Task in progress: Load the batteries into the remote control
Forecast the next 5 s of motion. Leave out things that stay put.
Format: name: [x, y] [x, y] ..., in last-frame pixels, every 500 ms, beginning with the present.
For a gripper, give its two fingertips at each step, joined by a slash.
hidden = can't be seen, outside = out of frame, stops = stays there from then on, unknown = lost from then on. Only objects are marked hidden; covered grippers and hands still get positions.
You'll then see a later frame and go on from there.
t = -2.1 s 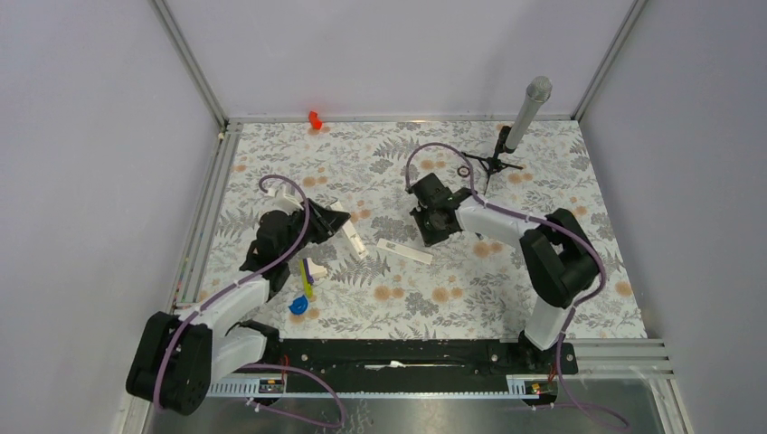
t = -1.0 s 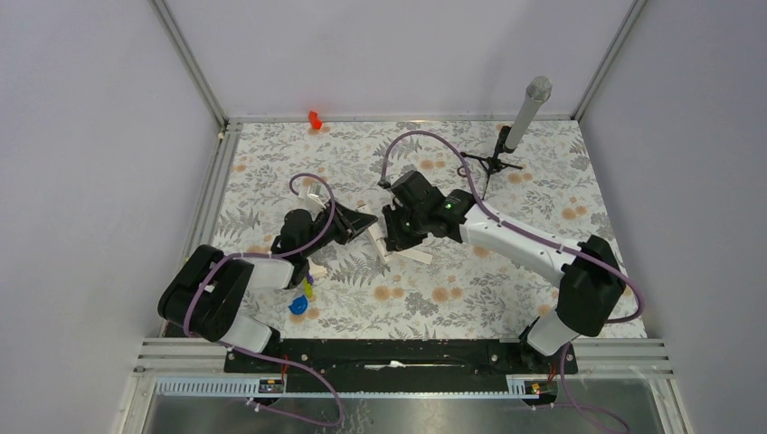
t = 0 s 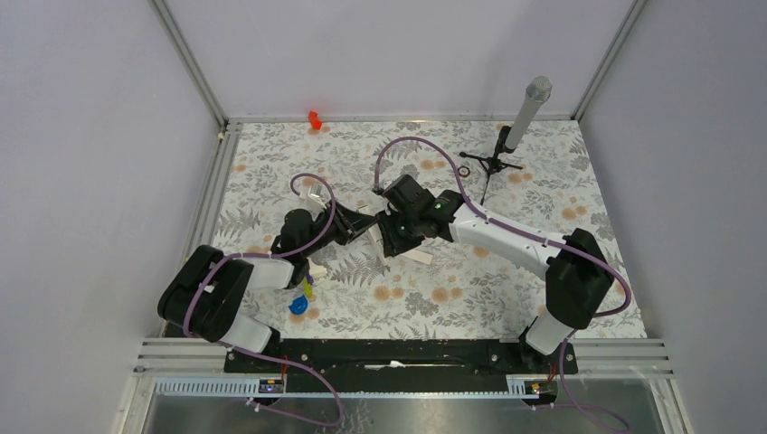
white remote control: [374, 233] [374, 231] [372, 220] [373, 219] [370, 209] stops
small black battery: hidden hidden [383, 234] [382, 226] [378, 212] [377, 207] [376, 207] [376, 208] [377, 210] stops
robot's left gripper: [374, 221]/[376, 218] [374, 219]/[376, 215] [370, 206]/[369, 201] [370, 206]/[368, 199] [366, 198]/[363, 191] stops
robot's right gripper: [386, 254]/[394, 250] [376, 243]/[399, 235] [377, 217]/[400, 214] [380, 210]/[401, 212] [380, 212]/[399, 217] [384, 210]/[397, 214] [382, 210]/[393, 215] [381, 212]/[395, 218] [384, 206]/[392, 210] stops

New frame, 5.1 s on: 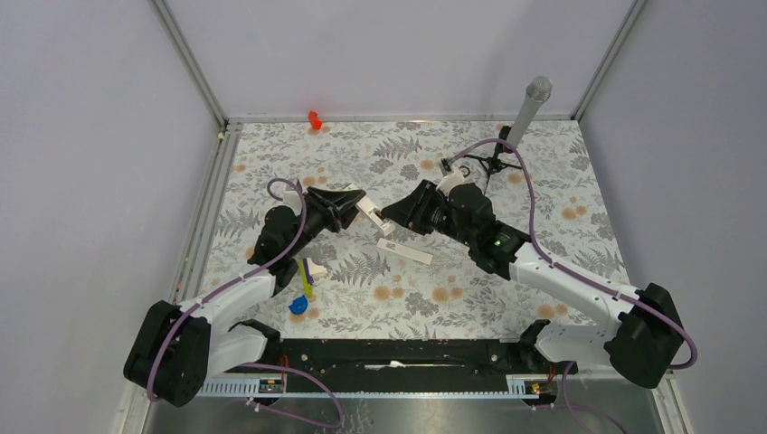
white remote control: [372, 211] [370, 206] [373, 204] [372, 207] [362, 214] [354, 218] [351, 216] [348, 215] stops
small black battery: [378, 216] [381, 217] [382, 215] [381, 219] [370, 230] [360, 235] [359, 233] stops
small black battery: hidden hidden hidden hidden [477, 234] [477, 234] hidden hidden [441, 253] stops
robot's left gripper: [365, 197]/[364, 191] [366, 191]/[365, 186] [371, 189]/[371, 185] [372, 191]/[372, 188] [356, 198]/[361, 198] [351, 203]/[357, 203] [347, 200]/[353, 200] stops
robot's right gripper: [383, 209]/[388, 212] [397, 208]/[411, 218] [386, 216]/[393, 218] [383, 217]/[399, 218] [415, 200]/[443, 200] [467, 232]/[489, 232] [476, 233]/[478, 233] [440, 255]/[440, 255] [438, 242]/[456, 247] [437, 241]/[448, 240] [447, 249]/[451, 248]

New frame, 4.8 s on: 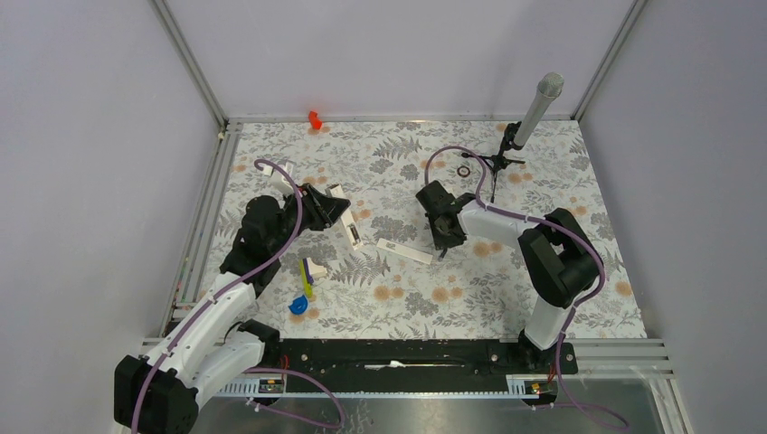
white remote control: [345, 217] [345, 217] [338, 212] [327, 212] stops
small black battery: [354, 233] [354, 233] [348, 228] [337, 227] stops
robot's left gripper: [342, 201]/[348, 200] [342, 201]/[348, 201] [335, 196]/[340, 196] [322, 196]/[327, 195] stops
robot's right gripper: [444, 246]/[450, 245] [449, 254]/[453, 253] [445, 243]/[458, 237] [440, 262]/[449, 250] [446, 264]/[453, 251] [440, 251]/[450, 239] [433, 236]/[445, 227] [442, 246]/[450, 233] [441, 244]/[447, 233] [441, 240]/[443, 236] [436, 236]/[438, 232]

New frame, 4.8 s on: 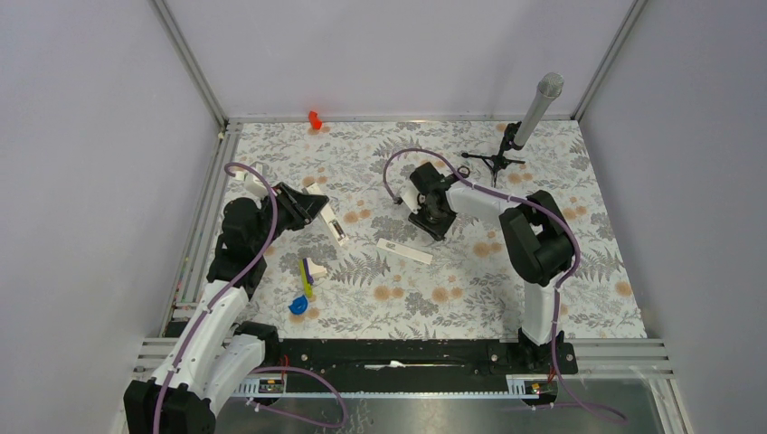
white remote control: [327, 215] [332, 214] [337, 212] [339, 205] stops
small black battery: [337, 229] [342, 229] [347, 227] [351, 221] hidden [354, 221] hidden hidden hidden hidden [355, 220]
small black battery: hidden hidden hidden [363, 205] hidden hidden hidden hidden hidden hidden [352, 222]
robot's left gripper: [321, 198]/[326, 196] [324, 198]/[328, 197] [333, 197]/[337, 195] [336, 187]/[337, 184] stops
robot's right gripper: [437, 239]/[442, 231] [436, 230]/[436, 230] [415, 188]/[415, 188] [360, 200]/[360, 200] [344, 208]/[344, 208] [349, 208]/[349, 208] [349, 213]/[349, 213] [349, 218]/[351, 215] [342, 220]/[358, 207] [345, 208]/[375, 209] [350, 204]/[371, 217]

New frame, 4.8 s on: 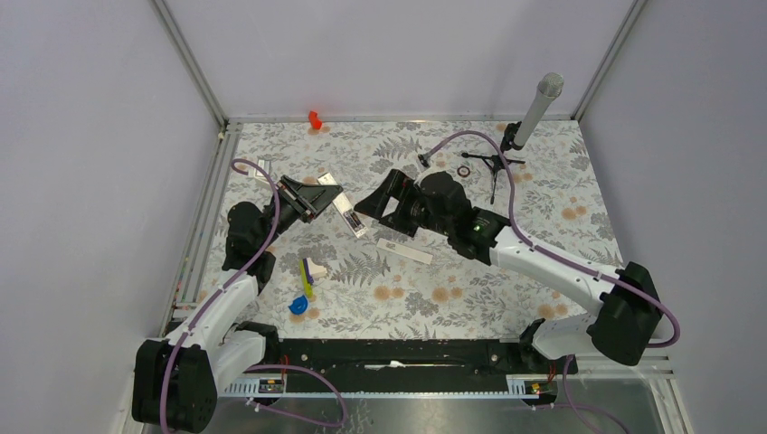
white remote control: [343, 205] [343, 205] [343, 205] [341, 203] [341, 205] [337, 207] [332, 210] [337, 214] [360, 219] [401, 231] [406, 234]
robot's left gripper: [339, 188]/[340, 186] [339, 188]/[340, 185] [340, 187]/[340, 185] [339, 186]/[339, 183] [339, 187]/[339, 184] [333, 194]/[335, 191] [327, 201]/[330, 197] [323, 200]/[328, 194] [299, 212]/[316, 195] [302, 221]/[324, 206] [315, 232]/[336, 218]
robot's right gripper: [356, 206]/[379, 218] [339, 211]/[356, 225] [339, 212]/[351, 225] [339, 215]/[348, 226] [336, 210]/[348, 226] [352, 211]/[376, 207] [324, 229]/[345, 211] [331, 225]/[338, 217] [370, 230]/[376, 222] [410, 242]/[413, 233] [416, 241]/[418, 232]

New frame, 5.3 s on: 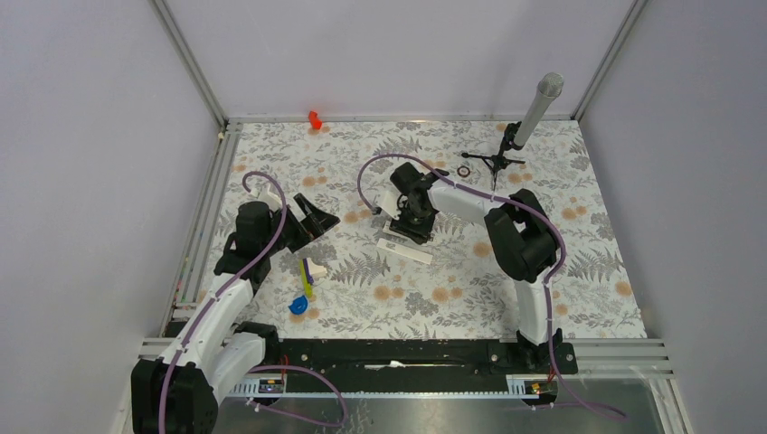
white remote control: [406, 234] [406, 234] [406, 234] [406, 234] [406, 234] [406, 234] [404, 239] [388, 275] [368, 296] stops
white battery cover: [405, 252] [405, 252] [405, 252] [405, 252] [405, 252] [405, 253] [405, 259] [388, 275] [368, 296] stops
robot's left gripper: [317, 232]/[337, 218] [307, 228]/[329, 215] [285, 220]/[310, 204] [288, 219]/[312, 203] [292, 224]/[315, 207] [301, 231]/[320, 215] [321, 246]/[335, 230] [336, 251]/[348, 234] [333, 247]/[345, 233] [333, 278]/[347, 267] [327, 303]/[342, 293]
robot's right gripper: [419, 243]/[423, 231] [404, 232]/[415, 212] [381, 249]/[392, 233] [383, 254]/[393, 239] [390, 255]/[398, 241] [394, 257]/[401, 244] [398, 257]/[403, 250] [393, 255]/[397, 248] [388, 266]/[399, 249] [386, 266]/[401, 262] [392, 277]/[406, 277]

